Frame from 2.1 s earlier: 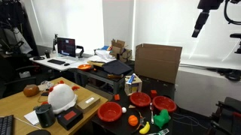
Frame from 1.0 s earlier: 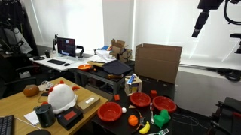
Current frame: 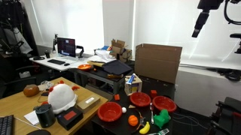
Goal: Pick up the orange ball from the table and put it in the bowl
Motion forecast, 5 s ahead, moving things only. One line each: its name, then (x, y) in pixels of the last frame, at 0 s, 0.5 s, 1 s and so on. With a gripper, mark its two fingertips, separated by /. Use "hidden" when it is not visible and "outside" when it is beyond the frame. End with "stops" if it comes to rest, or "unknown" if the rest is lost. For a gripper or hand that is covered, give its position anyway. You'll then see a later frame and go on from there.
gripper: (196, 33)/(194, 37) (196, 33)/(194, 37) (192, 36)/(190, 39) (172, 44)/(168, 47) (160, 52)/(156, 55) (155, 62)/(151, 65) (149, 73)/(146, 78) (143, 77)/(141, 83) (139, 82)/(139, 88) (136, 88)/(137, 94) (133, 94)/(134, 101)

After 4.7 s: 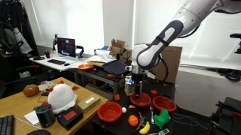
orange ball: (133, 120) (133, 120) (133, 120) (133, 120) (133, 120) (133, 119) (133, 117) (130, 107) (125, 93) (116, 89) (113, 93)
gripper: (135, 92)/(136, 98) (132, 95)/(133, 101) (133, 99)/(134, 106) (133, 109)/(135, 117) (133, 115)/(134, 122) (131, 117)/(132, 123) (131, 118)/(131, 121) (132, 108)/(132, 110) (125, 93)/(125, 95) (114, 86)/(113, 88) (113, 92)/(112, 93)

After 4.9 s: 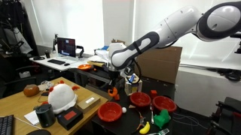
orange ball: (113, 92) (114, 100) (111, 104) (110, 106) (109, 107) (111, 110) (113, 111) stops
gripper: (112, 91)/(111, 93) (114, 100)/(113, 101) (111, 104)/(110, 106) (108, 105)/(107, 107) (109, 104)/(106, 108) (110, 96)/(105, 102) (111, 82)/(105, 86) (111, 73)/(105, 76) (116, 67)/(110, 70) (125, 65)/(120, 68) (133, 63)/(127, 66)

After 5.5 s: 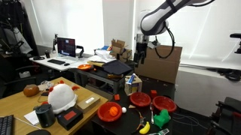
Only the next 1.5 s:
gripper: (142, 64)/(137, 67) (153, 67)/(149, 71) (171, 71)/(167, 76) (173, 71)/(171, 77)

